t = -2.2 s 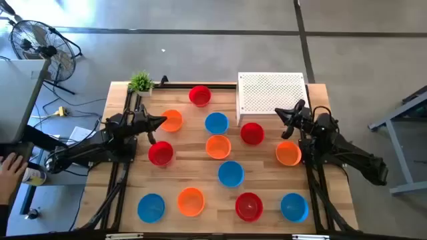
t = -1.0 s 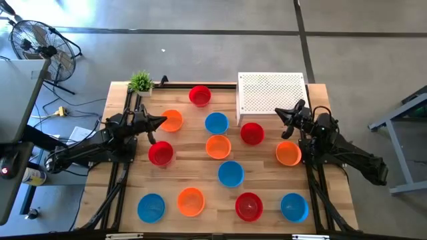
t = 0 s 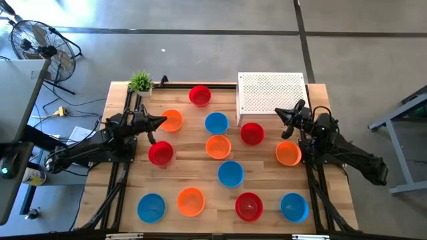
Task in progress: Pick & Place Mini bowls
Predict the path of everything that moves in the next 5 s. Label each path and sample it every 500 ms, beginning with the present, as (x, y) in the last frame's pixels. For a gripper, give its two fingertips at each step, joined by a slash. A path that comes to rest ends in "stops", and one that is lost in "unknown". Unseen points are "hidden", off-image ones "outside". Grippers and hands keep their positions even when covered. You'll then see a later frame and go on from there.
blue mini bowl: (231, 174) (231, 174) (231, 174) (231, 174) (232, 174) (235, 174) (238, 173) (247, 170) (258, 163) (260, 161) (261, 150)
robot's right gripper: (275, 109)/(275, 109) (280, 103)/(280, 103) (276, 105)/(276, 105) (259, 119)/(259, 119) (253, 146)/(254, 144) (236, 165)/(238, 160) (235, 165)/(235, 163) (255, 156)/(255, 156) (265, 153)/(267, 151) (251, 169)/(253, 165) (251, 169)/(251, 168)

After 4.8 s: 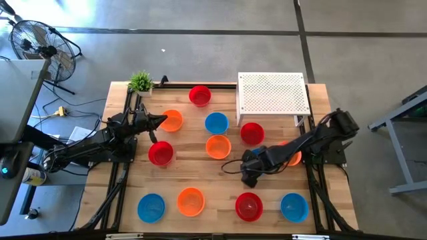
blue mini bowl: (261, 160) (260, 135) (260, 110) (293, 81) (297, 77) (295, 77) stops
robot's left gripper: (168, 117)/(168, 117) (168, 117)/(168, 117) (168, 117)/(168, 117) (168, 117)/(168, 117) (168, 117)/(168, 117) (168, 117)/(168, 117) (168, 119)/(168, 119) (171, 119)/(171, 119) (179, 117)/(179, 118) (196, 125)/(198, 131) (202, 132)/(202, 132)
robot's right gripper: (249, 171)/(251, 167) (244, 173)/(244, 172) (257, 121)/(257, 121) (284, 90)/(284, 90) (287, 86)/(287, 86) (285, 86)/(286, 84) (265, 98)/(265, 97) (256, 119)/(256, 119) (255, 129)/(255, 129) (253, 131)/(253, 130) (238, 145)/(237, 139)

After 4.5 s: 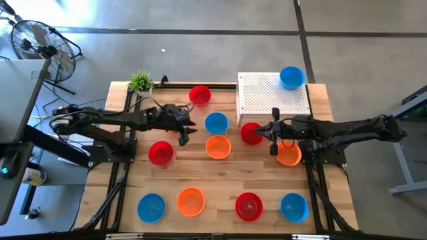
orange mini bowl: (218, 147) (218, 147) (218, 147) (218, 147) (219, 145) (244, 97) (262, 77) (263, 75) stops
robot's left gripper: (196, 125)/(198, 131) (202, 132)/(202, 132) (198, 128)/(199, 129) stops
robot's right gripper: (253, 131)/(253, 130) (238, 145)/(237, 139) (226, 160)/(223, 154) (224, 159)/(223, 155) (223, 159)/(222, 159) (243, 108)/(243, 108) (258, 86)/(258, 85) (257, 85)/(257, 85) (255, 85)/(256, 81) (245, 103)/(245, 103) (248, 134)/(248, 134)

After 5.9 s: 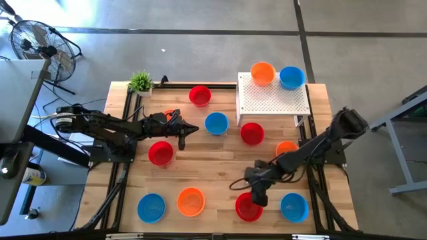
red mini bowl: (249, 207) (247, 201) (248, 190) (250, 177) (252, 165) (252, 163) (251, 161) (250, 156) (249, 153) (246, 157) (252, 138)
robot's right gripper: (250, 194)/(250, 187) (248, 193)/(249, 192) (259, 160)/(259, 160) (258, 156)/(261, 153) (256, 174)/(255, 167) (255, 183)/(253, 175) (252, 181)/(251, 175) (248, 169)/(248, 167) (249, 170)/(249, 165) (248, 169)/(248, 169) (249, 154)/(249, 154)

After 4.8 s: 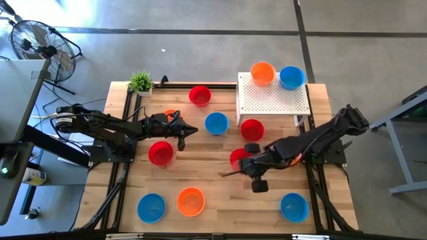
red mini bowl: (243, 161) (265, 103) (272, 97) stops
robot's left gripper: (198, 129)/(198, 130) (198, 129)/(198, 130) (198, 129)/(198, 130) (198, 129)/(198, 130) (198, 129)/(198, 130) (198, 129)/(198, 130) (198, 129)/(198, 130) (199, 129)/(199, 130) (201, 128)/(201, 129) (186, 126)/(187, 127) (179, 126)/(180, 128)
robot's right gripper: (244, 172)/(244, 172) (262, 115)/(262, 115) (267, 103)/(267, 103) (265, 108)/(266, 107) (267, 108)/(269, 104) (260, 112)/(260, 110) (248, 116)/(248, 116) (250, 114)/(250, 114) (254, 115)/(254, 115) (241, 136)/(241, 136) (244, 138)/(244, 138)

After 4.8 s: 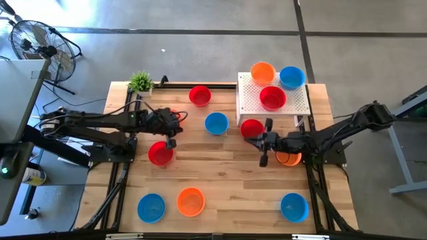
orange mini bowl: (171, 121) (171, 121) (172, 120) (177, 120) (195, 133) (214, 155) (219, 160) (218, 160) (218, 161) (219, 159) (220, 157)
robot's left gripper: (182, 129)/(182, 130) (177, 126)/(179, 131) (178, 125)/(180, 130) (179, 129)/(180, 129) (198, 145)/(198, 145) (214, 167)/(214, 167) (219, 171)/(219, 172) (211, 171)/(211, 172) (195, 155)/(195, 155) (189, 143)/(189, 143) (189, 144)/(189, 144)
robot's right gripper: (244, 139)/(244, 139) (244, 138)/(244, 138) (244, 145)/(244, 145) (244, 146)/(244, 146) (244, 146)/(244, 146) (244, 145)/(244, 145) (244, 145)/(244, 145) (244, 143)/(244, 143) (239, 147)/(239, 147) (229, 162)/(230, 155) (225, 176)/(223, 169)

